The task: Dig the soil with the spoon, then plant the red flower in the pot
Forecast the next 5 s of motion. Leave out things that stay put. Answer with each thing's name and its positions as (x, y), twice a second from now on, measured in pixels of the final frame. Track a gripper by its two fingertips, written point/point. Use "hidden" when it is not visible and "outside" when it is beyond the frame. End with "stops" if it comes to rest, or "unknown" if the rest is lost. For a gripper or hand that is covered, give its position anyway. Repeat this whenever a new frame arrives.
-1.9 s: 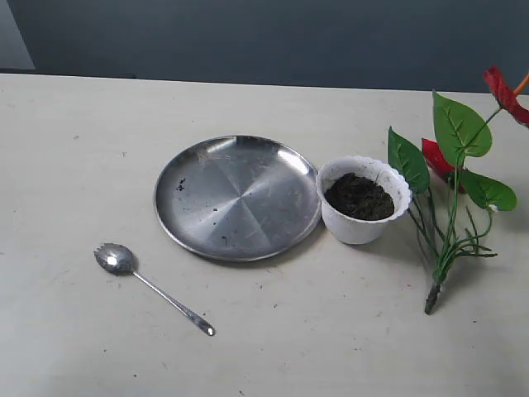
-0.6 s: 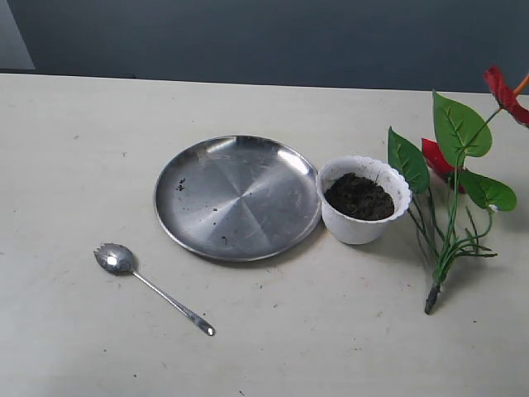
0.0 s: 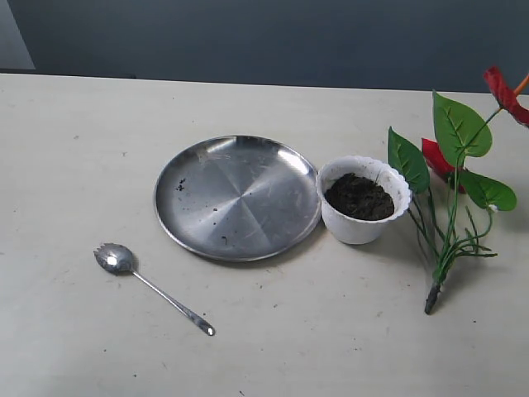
metal spoon: (152, 287) (152, 287) (152, 287) (152, 287) (152, 287) (154, 287) (140, 302) (135, 223) (241, 140) (371, 140) (410, 212)
robot's right gripper: outside outside outside (168, 300)/(188, 277) (170, 312)/(183, 297) (176, 321)/(189, 306) (175, 329)/(179, 322) (139, 253)/(143, 246) (307, 141)/(311, 136) (401, 157)/(406, 152) (445, 238)/(449, 232)

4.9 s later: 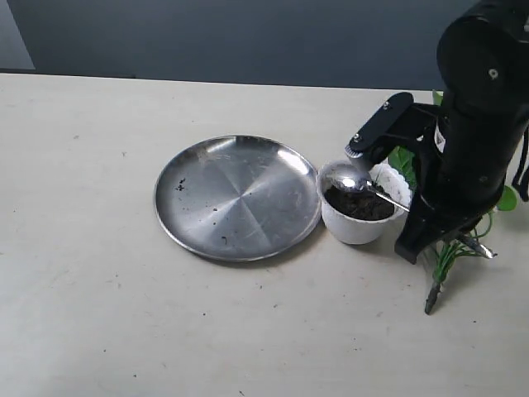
metal spoon: (409, 211) (413, 215) (414, 220) (409, 226) (407, 203) (244, 136) (236, 164) (231, 189) (233, 202) stops
robot's right gripper: (442, 233)/(447, 228) (447, 249)/(451, 243) (447, 243)/(451, 238) (449, 243)/(453, 237) (436, 227)/(442, 222) (260, 173)/(265, 171) (245, 205)/(250, 203) (241, 213)/(253, 208) (238, 172)/(265, 164) (426, 160)/(462, 155) (443, 177)/(479, 177)

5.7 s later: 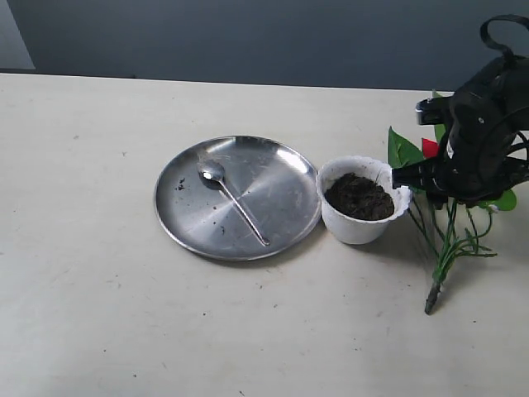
red flower with green leaves: (456, 184) (456, 147) (380, 21) (375, 53) (371, 86) (367, 109) (364, 117) (367, 120) (355, 111) (316, 103) (316, 102)
robot's right gripper: (439, 203)/(471, 201) (457, 156)/(458, 156) (390, 11)/(391, 10) (370, 76)/(371, 75) (351, 124)/(352, 123) (353, 134)/(353, 134) (349, 139)/(350, 139) (355, 141)/(356, 141) (360, 173)/(371, 167) (373, 167)/(386, 161) (457, 127)/(468, 124)

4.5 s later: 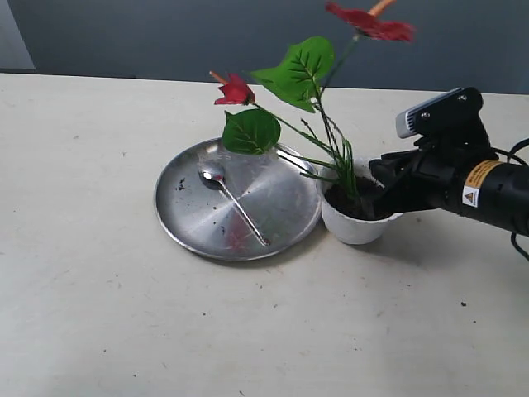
robot's right gripper: (373, 167)/(386, 161) (457, 127)/(468, 124) outside outside outside outside outside stops

